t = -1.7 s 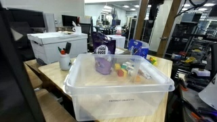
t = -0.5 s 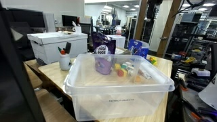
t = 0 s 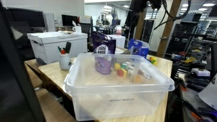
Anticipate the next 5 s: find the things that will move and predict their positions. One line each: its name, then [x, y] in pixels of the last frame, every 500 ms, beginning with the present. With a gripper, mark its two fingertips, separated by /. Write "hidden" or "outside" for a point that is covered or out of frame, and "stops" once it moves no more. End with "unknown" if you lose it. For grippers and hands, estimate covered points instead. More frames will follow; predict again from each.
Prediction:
purple mini eggs bag: [104, 53] [104, 53] [104, 53] [104, 53] [104, 54] [104, 54] [105, 53] [110, 54] stops
gripper: [131, 33]/[127, 34] [112, 34]/[105, 35] [111, 43]/[104, 46] [111, 46]/[104, 50] [109, 49]/[105, 51] [107, 51]/[107, 51] [107, 48]/[107, 48] [111, 39]/[110, 39] [110, 34]/[109, 34] [112, 34]/[109, 34] [117, 36]/[110, 37]

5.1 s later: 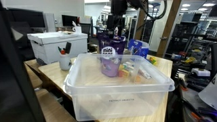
gripper: [119, 37]/[112, 39] [122, 45]/[115, 48] [122, 50]/[115, 54] [120, 53]/[114, 56] [117, 55]/[114, 56] [116, 55]/[116, 55] [116, 49]/[115, 49] [116, 46]/[115, 46] [119, 44]/[118, 44] [121, 41]/[121, 41] [120, 39]/[119, 39]

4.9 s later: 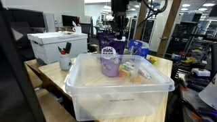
purple mini eggs bag: [111, 55] [111, 55] [111, 55] [111, 55] [109, 54] [96, 56] [94, 57] stops
gripper: [120, 39]/[119, 40] [116, 33]/[115, 33] [113, 31]/[113, 31] [98, 28]/[97, 28] [87, 20]/[87, 19] outside outside [99, 25]/[95, 15] [103, 47]/[96, 44] [108, 30]/[103, 31] [95, 17]/[94, 18]

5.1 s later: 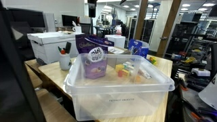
purple mini eggs bag: [94, 57] [94, 57] [94, 57] [94, 57] [94, 57] [93, 56] [93, 57] [94, 58] [100, 59] [111, 60] [115, 60]
clear plastic bin: [118, 86] [118, 86] [118, 86] [118, 86] [118, 86] [118, 86] [118, 86] [119, 87] [120, 88] [122, 89] [124, 91]
red block: [121, 74] [121, 74] [121, 74] [121, 74] [121, 74] [121, 74] [121, 74] [121, 74] [121, 74] [124, 74] [128, 75]
gripper: [93, 17]/[92, 18] [92, 18]/[91, 19] [95, 29]/[95, 31] [92, 39]/[95, 43] [88, 39]/[92, 43] [84, 44]/[89, 48] [84, 45]/[89, 49] [88, 50]/[92, 55] [98, 57]/[98, 58] [109, 57]/[109, 57] [115, 52]/[114, 52]

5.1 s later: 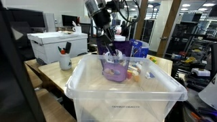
gripper: [115, 49]/[114, 50] [119, 42]/[118, 42] [117, 35]/[116, 36] [104, 28]/[103, 28] [80, 20]/[79, 20] [82, 25]/[81, 25] [89, 27]/[84, 27] [89, 28]/[84, 27] [89, 28]/[84, 27] [93, 27]/[85, 26] [101, 33]/[94, 33]

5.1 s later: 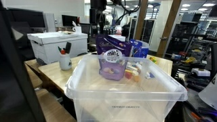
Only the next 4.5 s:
purple mini eggs bag: [113, 58] [113, 58] [113, 58] [114, 58] [114, 59] [114, 59] [114, 59] [113, 59] [111, 58] [107, 57]
gripper: [102, 34]/[96, 35] [102, 40]/[97, 42] [104, 44]/[99, 47] [104, 46]/[101, 49] [103, 47]/[102, 48] [103, 47]/[103, 48] [103, 47]/[103, 47] [104, 47]/[103, 47] [104, 45]/[103, 46] [99, 43]/[98, 43]

